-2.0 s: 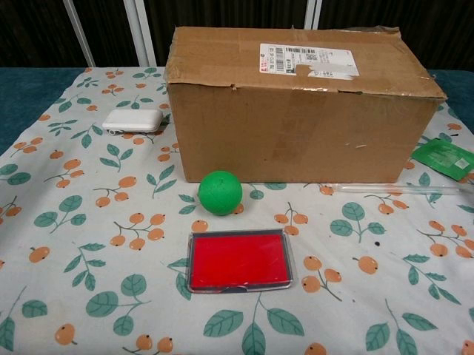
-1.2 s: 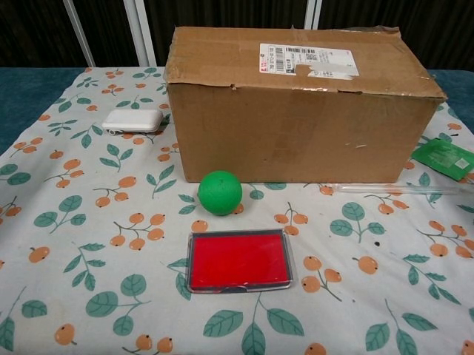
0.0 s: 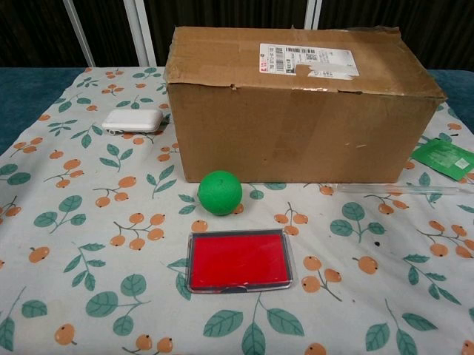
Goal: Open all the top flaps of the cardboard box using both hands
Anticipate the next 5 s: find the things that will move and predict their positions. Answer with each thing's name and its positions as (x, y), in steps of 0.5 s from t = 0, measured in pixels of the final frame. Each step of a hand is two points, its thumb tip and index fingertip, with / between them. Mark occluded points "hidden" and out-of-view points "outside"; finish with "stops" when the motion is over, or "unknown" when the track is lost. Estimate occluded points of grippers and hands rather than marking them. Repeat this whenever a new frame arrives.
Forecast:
brown cardboard box: (300, 105) (300, 105) (300, 105) (299, 97) (300, 90) (302, 88) (303, 87) (304, 87) (297, 124) stops
right robot hand: outside outside (372, 32)/(357, 29) (364, 16)/(353, 11) outside outside outside outside outside outside outside

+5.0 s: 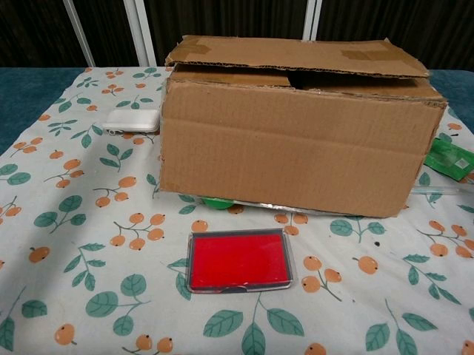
brown cardboard box: (297, 124) (297, 124) (297, 124) (297, 124) (297, 109) (296, 110) (297, 124) stops
left robot hand: outside (80, 35)/(108, 43) (176, 71)/(193, 75) (176, 53)/(193, 59) (185, 1)/(201, 2) outside outside outside (268, 33)/(294, 50) (278, 66)/(294, 82) (275, 76)/(288, 87)

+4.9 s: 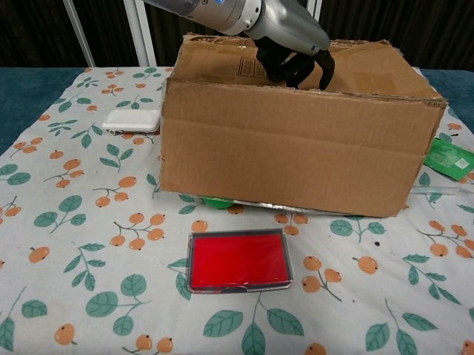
brown cardboard box: (297, 124) (294, 124) (291, 122) (290, 122) (289, 123) (286, 121) (274, 118) (284, 125) stops
left robot hand: (275, 79)/(289, 89) (274, 63)/(286, 79) (268, 33)/(280, 53) outside outside outside outside outside outside outside outside

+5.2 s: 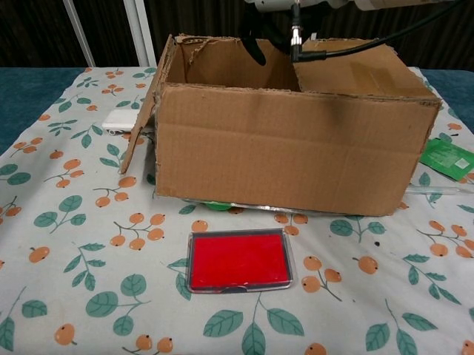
brown cardboard box: (285, 125) (285, 125) (285, 125) (287, 123) (293, 122) (303, 119) (310, 117) (317, 115) (319, 115) stops
green ball: (218, 189) (218, 189) (218, 189) (218, 189) (220, 188) (221, 188) (223, 187) (227, 187) stops
right robot hand: (287, 50)/(263, 63) (307, 66)/(292, 79) (319, 64)/(305, 76) (331, 38)/(318, 49) (353, 17)/(342, 24) (376, 3)/(366, 6) outside outside outside outside outside

